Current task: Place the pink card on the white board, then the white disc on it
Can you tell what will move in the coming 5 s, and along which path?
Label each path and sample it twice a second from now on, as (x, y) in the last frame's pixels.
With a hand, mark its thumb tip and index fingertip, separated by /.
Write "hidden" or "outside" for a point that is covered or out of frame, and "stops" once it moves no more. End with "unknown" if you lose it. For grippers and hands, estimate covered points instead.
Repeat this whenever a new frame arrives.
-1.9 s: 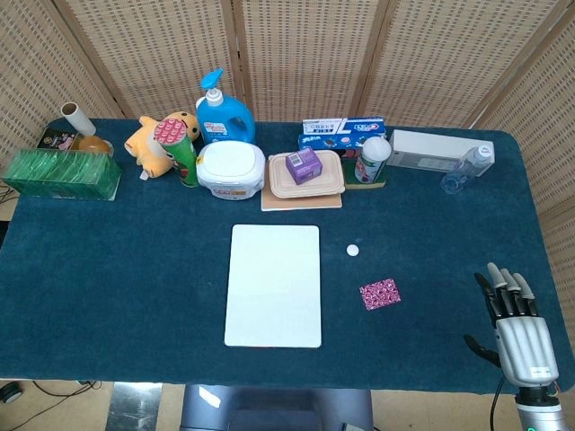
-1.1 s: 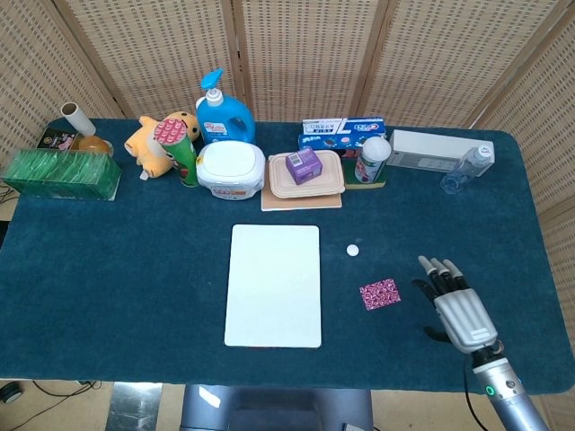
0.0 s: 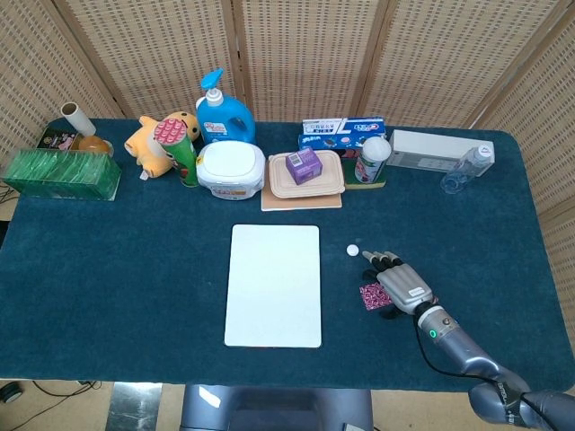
pink patterned card: (380, 294) (380, 294) (380, 294) (379, 294) (338, 297) (289, 302) (277, 294) stops
right robot hand: (381, 313)/(364, 277) (382, 311)/(367, 277) (382, 308)/(370, 282) (382, 308)/(370, 282) (341, 311)/(328, 285) (294, 315)/(281, 290) (280, 307)/(266, 272) (311, 284)/(293, 233) (354, 264)/(348, 230) (355, 261)/(352, 235) (355, 259)/(353, 238)

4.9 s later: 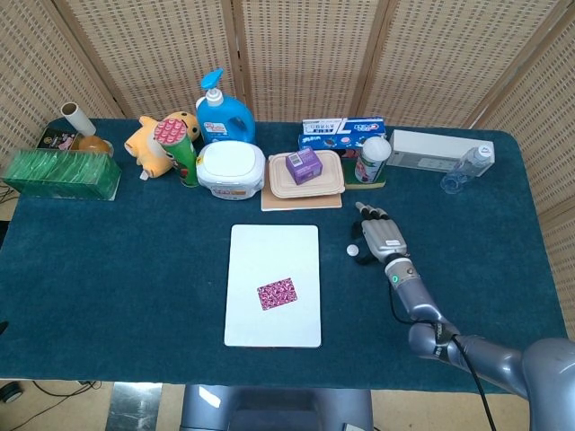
small white disc: (352, 251) (352, 251) (352, 251) (349, 252) (317, 273) (283, 294) (274, 293) stops
right robot hand: (356, 260)/(353, 237) (354, 259)/(352, 241) (353, 258)/(351, 243) (349, 259)/(348, 245) (318, 281)/(314, 266) (286, 302)/(280, 286) (276, 300)/(270, 285) (278, 298)/(272, 281) (278, 299)/(269, 278) (293, 297)/(279, 265) (353, 290)/(342, 239)

